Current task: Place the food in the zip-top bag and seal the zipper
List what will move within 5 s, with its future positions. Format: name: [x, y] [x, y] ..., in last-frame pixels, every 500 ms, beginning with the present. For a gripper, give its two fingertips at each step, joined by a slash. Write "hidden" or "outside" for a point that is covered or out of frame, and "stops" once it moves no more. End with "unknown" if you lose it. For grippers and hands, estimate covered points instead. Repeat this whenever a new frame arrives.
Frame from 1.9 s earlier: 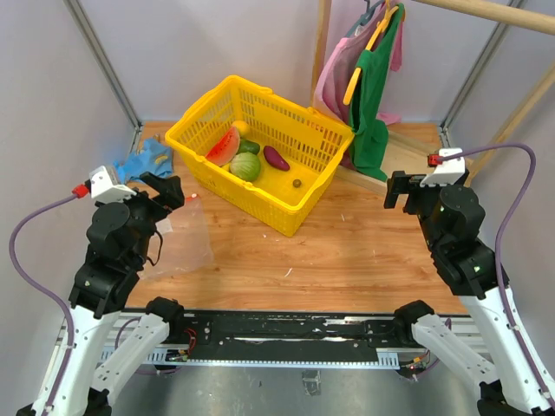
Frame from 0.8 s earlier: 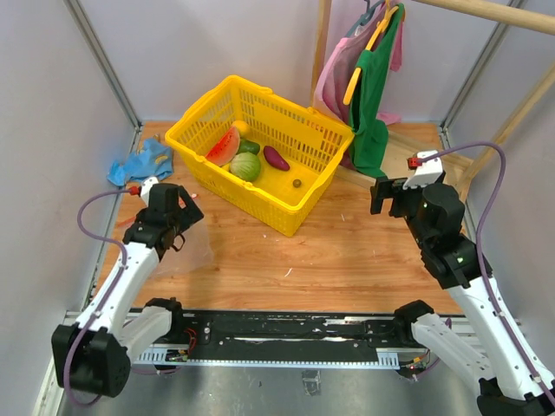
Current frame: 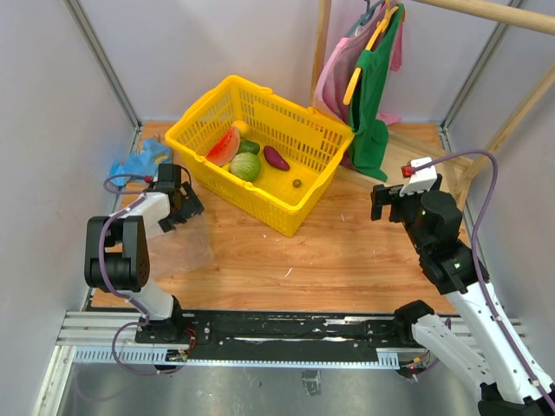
clear zip-top bag with orange zipper: [169, 240] [169, 240] [169, 240] [169, 240] [169, 240] [168, 240] [161, 239] [154, 204] [184, 173] [222, 159] [255, 177]
robot's left gripper: [174, 227]/[197, 213] [178, 220]/[190, 213] [180, 222]/[190, 216] [188, 220]/[207, 208] [190, 227]/[210, 216] [192, 225]/[201, 220] [187, 220]/[187, 220] [153, 175]/[153, 175] [170, 142]/[170, 142] [223, 153]/[223, 153] [268, 186]/[268, 186]
robot's right gripper: [373, 192]/[410, 185] [373, 192]/[409, 185] [369, 194]/[406, 184] [367, 193]/[402, 184] [366, 194]/[402, 184] [367, 193]/[402, 183] [364, 193]/[400, 182] [362, 183]/[397, 172] [341, 171]/[373, 157] [326, 166]/[353, 157] [319, 154]/[344, 152]

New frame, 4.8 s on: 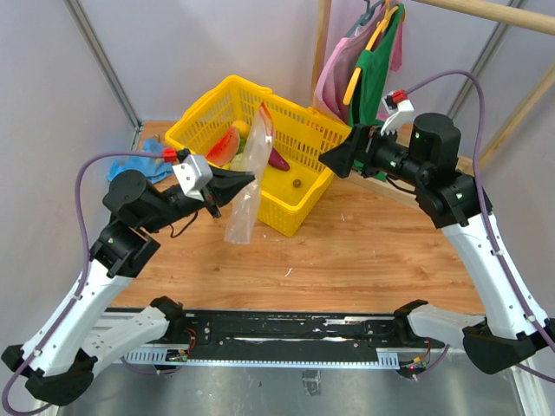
clear zip-top bag with orange zipper: [251, 174] [263, 182] [273, 189] [277, 193] [278, 193] [276, 196] [269, 221] [265, 247] [273, 238] stops
robot's left gripper: [255, 175]/[255, 175] [284, 208]/[284, 208] [288, 212]/[288, 212] [293, 220]/[293, 220] [295, 223]/[295, 223] [286, 210]/[293, 232] [253, 206]/[274, 220] [224, 222]/[242, 218] [235, 226]/[255, 220] [248, 224]/[263, 219] [250, 223]/[265, 218]
robot's right gripper: [320, 157]/[346, 152] [318, 152]/[343, 153] [310, 156]/[330, 157] [307, 162]/[324, 163] [300, 172]/[310, 172] [302, 176]/[303, 175] [280, 207]/[280, 207] [267, 232]/[268, 232] [271, 227]/[272, 227] [275, 226]/[275, 226] [274, 231]/[275, 230]

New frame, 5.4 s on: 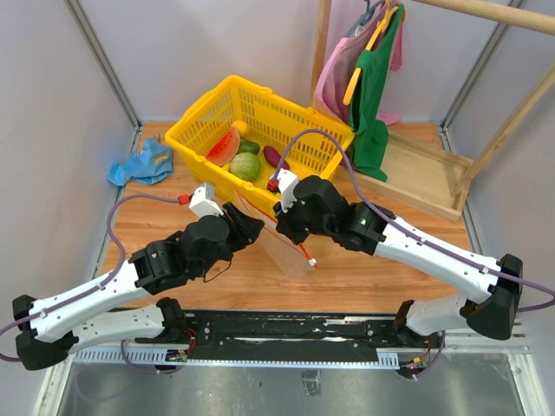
clear zip-top bag with orange zipper: [277, 237] [278, 239] [280, 240] [282, 242] [282, 242] [280, 245] [281, 245] [295, 246] [328, 255] [333, 240] [310, 232]
robot's left gripper: [252, 225]/[262, 220] [254, 230]/[254, 230] [253, 229]/[253, 229] [252, 236]/[253, 236] [247, 226]/[262, 223] [243, 224]/[260, 219] [255, 223]/[255, 223] [258, 232]/[258, 232] [304, 244]/[304, 244] [327, 224]/[327, 224] [291, 206]/[291, 206]
robot's right gripper: [277, 228]/[278, 228] [285, 224]/[285, 223] [312, 208]/[313, 208] [307, 211]/[308, 211] [288, 221]/[289, 220] [282, 227]/[283, 226] [286, 220]/[287, 219] [318, 206]/[319, 205] [352, 226]/[353, 225] [370, 220]/[371, 220] [328, 222]/[329, 221]

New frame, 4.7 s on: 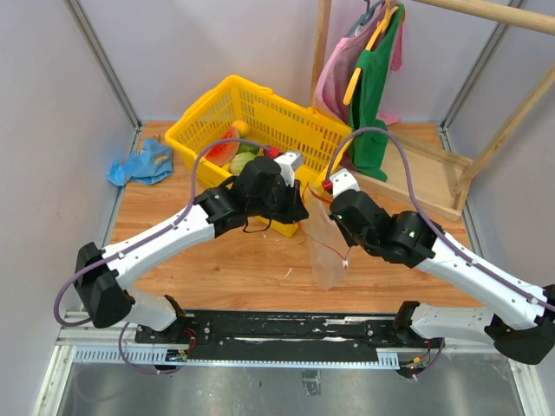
clear zip-top bag with orange zipper: [325, 237] [303, 230] [308, 225] [314, 228] [318, 229] [323, 224] [334, 218] [330, 213] [322, 215] [321, 221] [325, 219]
green cabbage: [245, 167] [233, 158] stops
yellow plastic basket: [259, 153] [248, 146] [244, 143] stops
watermelon slice: [225, 147] [216, 137] [212, 133] stops
yellow lemon: [240, 129] [236, 121] stops
dark green avocado: [247, 147] [240, 139] stops
purple sweet potato: [276, 158] [267, 152] stops
robot's left gripper: [308, 214]/[308, 214] [277, 200]/[277, 200] [292, 207]/[292, 207] [304, 208]/[304, 208] [303, 211]/[303, 211] [295, 210]/[297, 210] [294, 209]/[308, 208] [305, 207]/[316, 205] [299, 207]/[299, 207] [291, 212]/[291, 212] [292, 214]/[294, 214]
robot's right gripper: [348, 223]/[349, 222] [320, 215]/[320, 215] [328, 207]/[329, 207] [324, 210]/[337, 202] [334, 198]/[334, 198] [346, 197]/[347, 197] [346, 196]/[347, 196] [340, 196]/[341, 196] [336, 199]/[346, 197] [357, 203]/[358, 203] [349, 202]/[350, 202]

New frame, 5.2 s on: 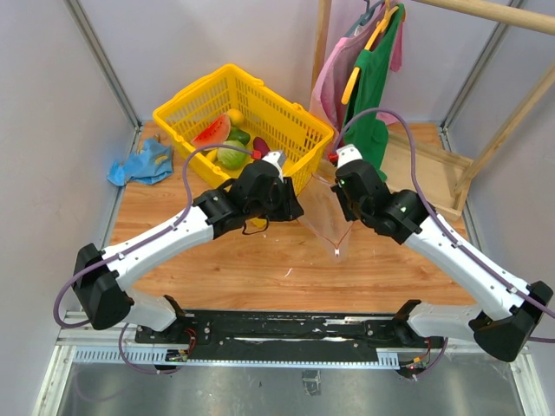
clear zip-top bag with orange zipper: [326, 217] [354, 211] [356, 211] [354, 211] [353, 211] [353, 212] [353, 213] [352, 218] [345, 215] [338, 214] [333, 213]
green cabbage: [231, 155] hidden [231, 155] [231, 155] [232, 155] [236, 153] [240, 139] [250, 134] [278, 153] [301, 171] [309, 179]
robot's left gripper: [293, 210]/[302, 210] [278, 181]/[298, 181] [238, 136]/[265, 131] [223, 147]/[251, 147] [218, 155]/[242, 156] [233, 154]/[238, 155] [234, 138]/[240, 138] [243, 135]/[249, 135] [272, 153]/[277, 154] [292, 175]/[295, 175] [300, 185]/[303, 185]
robot's right gripper: [349, 201]/[349, 201] [364, 193]/[365, 193] [368, 192]/[369, 192] [364, 195]/[365, 194] [363, 198]/[364, 197] [363, 198]/[363, 197] [361, 199]/[361, 198] [350, 200]/[350, 199] [341, 198]/[342, 198] [332, 197]/[333, 197] [329, 195]/[330, 195]

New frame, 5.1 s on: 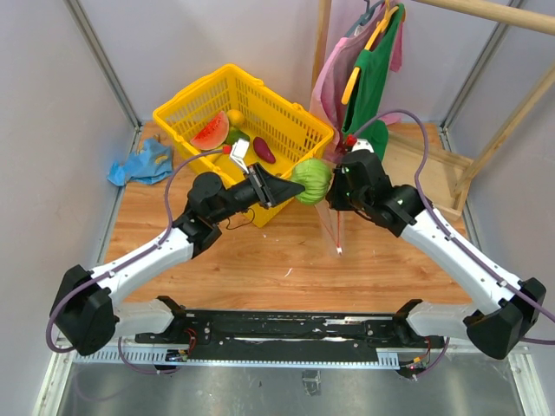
clear zip-top bag with orange zipper: [331, 212] [326, 214] [326, 218] [329, 218] [329, 214] [329, 214] [333, 216] [329, 216] [318, 216] stops
green cabbage: [311, 181] [302, 181] [306, 180] [307, 190] [306, 197] [310, 204] [315, 217] [319, 229] [318, 239] stops
robot's left gripper: [301, 186]/[303, 186] [292, 187]/[294, 187] [302, 184]/[302, 184] [299, 198]/[302, 197] [298, 202]/[303, 202] [304, 202]/[310, 205] [299, 211]/[318, 223] [293, 198]/[323, 213] [270, 199]/[301, 207] [285, 214]/[297, 217] [297, 211]/[297, 211]
robot's right gripper: [328, 196]/[329, 196] [325, 200]/[326, 200] [321, 203]/[322, 203] [322, 197]/[323, 197] [323, 194]/[324, 194] [328, 200]/[329, 200] [324, 198]/[325, 198] [322, 196]/[323, 196] [324, 196]/[325, 196] [326, 198]/[327, 198] [343, 203]/[348, 203]

